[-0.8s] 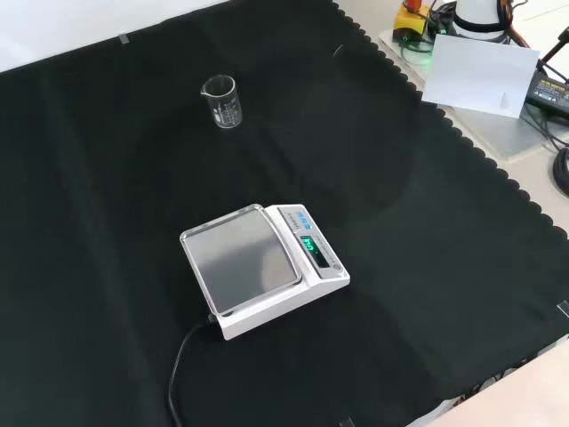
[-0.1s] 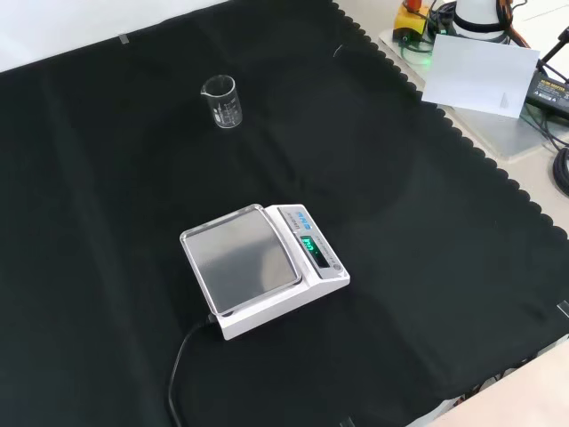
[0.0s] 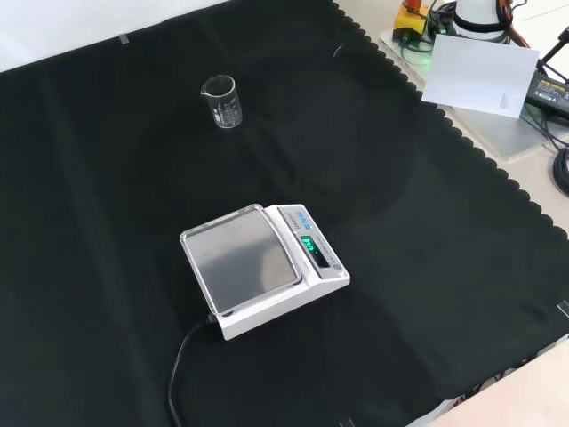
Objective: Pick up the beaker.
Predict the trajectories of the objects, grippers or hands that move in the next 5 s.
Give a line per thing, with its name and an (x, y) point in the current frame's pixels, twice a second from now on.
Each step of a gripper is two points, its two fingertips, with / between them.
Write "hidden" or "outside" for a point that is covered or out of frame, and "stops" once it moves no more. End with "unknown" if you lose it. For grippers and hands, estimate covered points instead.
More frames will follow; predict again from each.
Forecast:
robot gripper: outside outside (216, 0)/(280, 15) (203, 18)/(270, 33) (192, 34)/(260, 50) (190, 51)/(259, 66) (193, 80)/(262, 90) (195, 91)/(260, 100) (193, 88)/(256, 99) (188, 99)/(252, 109) (197, 104)/(252, 109)

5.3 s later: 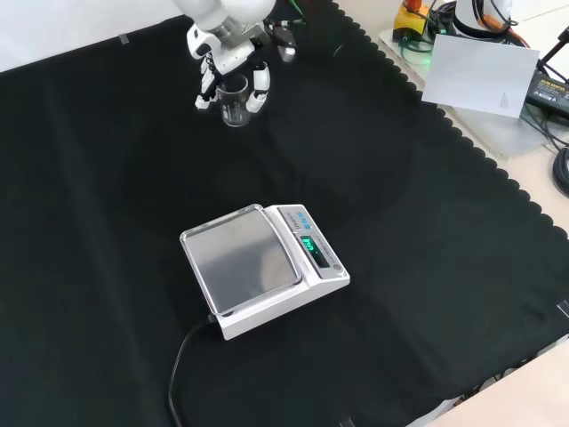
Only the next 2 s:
clear glass beaker: (234, 100) (235, 95) (234, 90) (234, 86) (234, 83)
robot gripper: (202, 107)/(252, 109) (216, 97)/(247, 106) (214, 93)/(246, 101) (213, 89)/(249, 97) (212, 86)/(251, 94)

